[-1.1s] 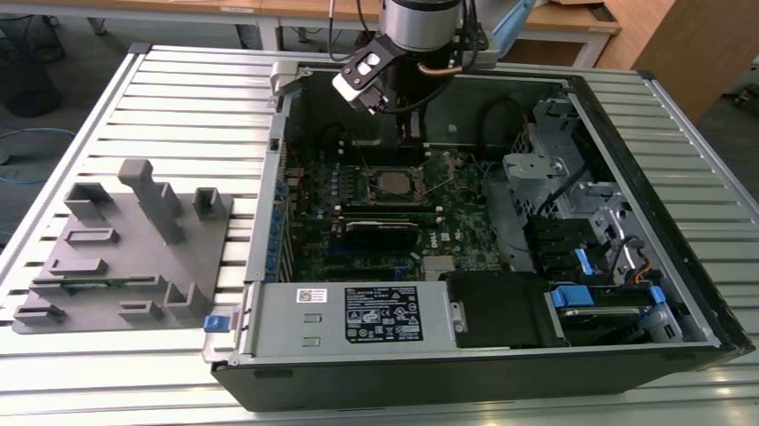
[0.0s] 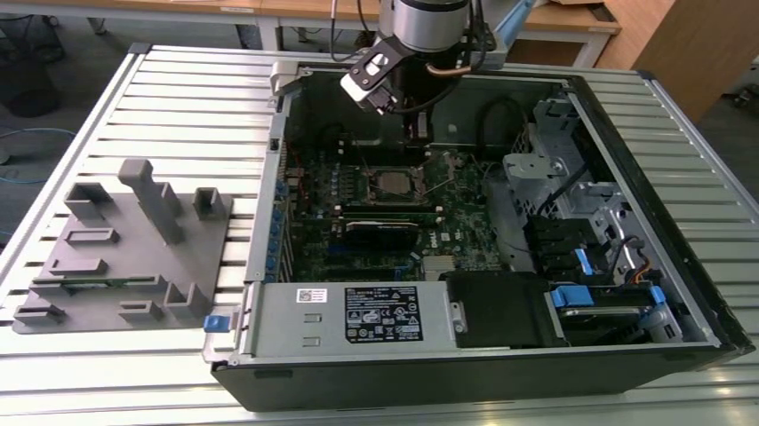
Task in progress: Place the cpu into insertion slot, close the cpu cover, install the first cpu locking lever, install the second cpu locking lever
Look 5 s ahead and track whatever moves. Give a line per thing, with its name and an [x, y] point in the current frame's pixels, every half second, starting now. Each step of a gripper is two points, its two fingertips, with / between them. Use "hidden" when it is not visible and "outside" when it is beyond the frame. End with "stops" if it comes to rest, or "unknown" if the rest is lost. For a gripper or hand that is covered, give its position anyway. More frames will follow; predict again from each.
gripper: [410, 166]/[410, 165] [411, 166]/[411, 165] [414, 166]/[414, 165] [420, 166]/[420, 166] [427, 166]/[427, 166] [433, 166]/[433, 166] [439, 166]/[439, 166] [445, 166]/[445, 166] [452, 167]/[452, 166] [459, 167]/[459, 167] [465, 167]/[465, 167]

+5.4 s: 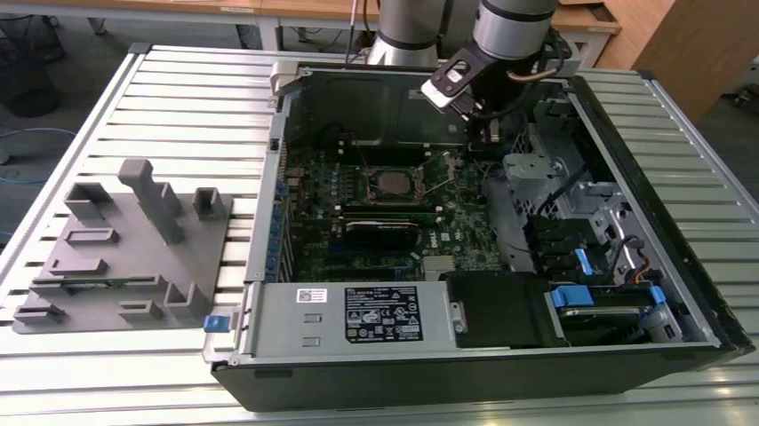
gripper: [468, 167]/[468, 167] [468, 168]/[468, 168] [467, 171]/[467, 170] [466, 173]/[466, 173] [466, 174]/[466, 173] [466, 174]/[466, 174] [463, 175]/[463, 175] [460, 175]/[460, 175] [454, 176]/[454, 176] [447, 177]/[447, 177] [439, 178]/[439, 177]

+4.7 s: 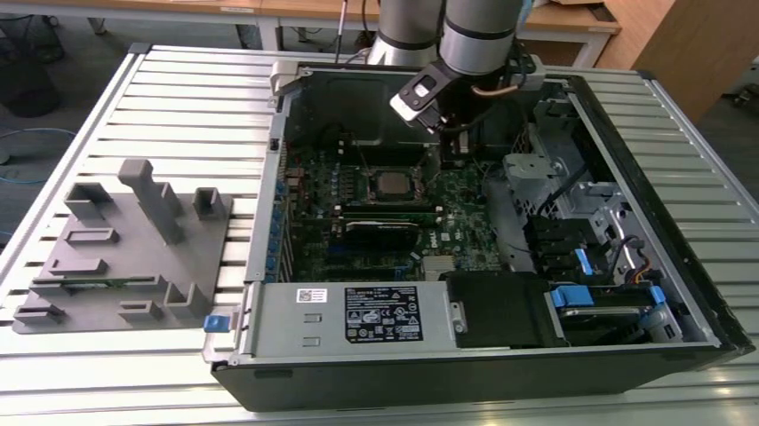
metal CPU socket cover: [429, 169] [418, 173] [406, 178] [397, 182] stops
gripper: [444, 177]/[444, 177] [435, 178]/[435, 178] [427, 179]/[427, 178] [420, 180]/[420, 179] [419, 180]/[419, 180] [418, 180]/[418, 180] [417, 181]/[417, 181] [414, 182]/[414, 182] [406, 183]/[406, 183] [398, 185]/[398, 184] [391, 186]/[391, 186]

